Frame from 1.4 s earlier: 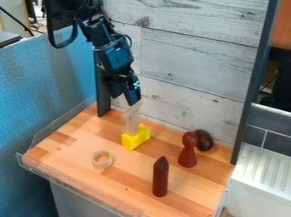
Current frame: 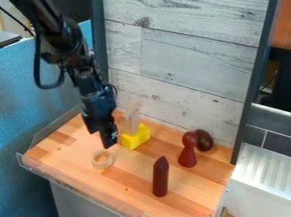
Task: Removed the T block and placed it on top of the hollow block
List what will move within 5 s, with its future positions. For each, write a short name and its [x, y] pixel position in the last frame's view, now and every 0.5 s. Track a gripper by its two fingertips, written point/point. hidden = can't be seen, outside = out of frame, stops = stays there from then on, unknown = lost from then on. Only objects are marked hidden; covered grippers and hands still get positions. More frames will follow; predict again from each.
translucent T block: [132, 118] [132, 118] [132, 118] [132, 118] [132, 118] [132, 118] [135, 114] [122, 108] [110, 119] [108, 132] [104, 144]
black robot gripper: [92, 132]/[108, 147] [93, 118]/[111, 131] [95, 104]/[113, 115] [110, 100]/[130, 110] [121, 102]/[140, 111] [124, 111]/[134, 117] [127, 107]/[135, 113] [114, 100]/[123, 106] [100, 111]/[109, 117] [97, 123]/[106, 130] [95, 135]/[104, 141]

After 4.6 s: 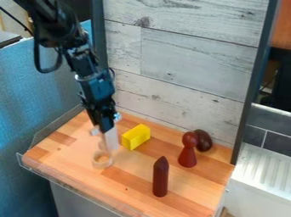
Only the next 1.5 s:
translucent T block: [107, 135] [104, 144] [104, 143] [102, 142]
black robot gripper: [96, 126]/[105, 132] [95, 135]/[104, 141] [94, 134]/[103, 140] [93, 132]/[102, 139]

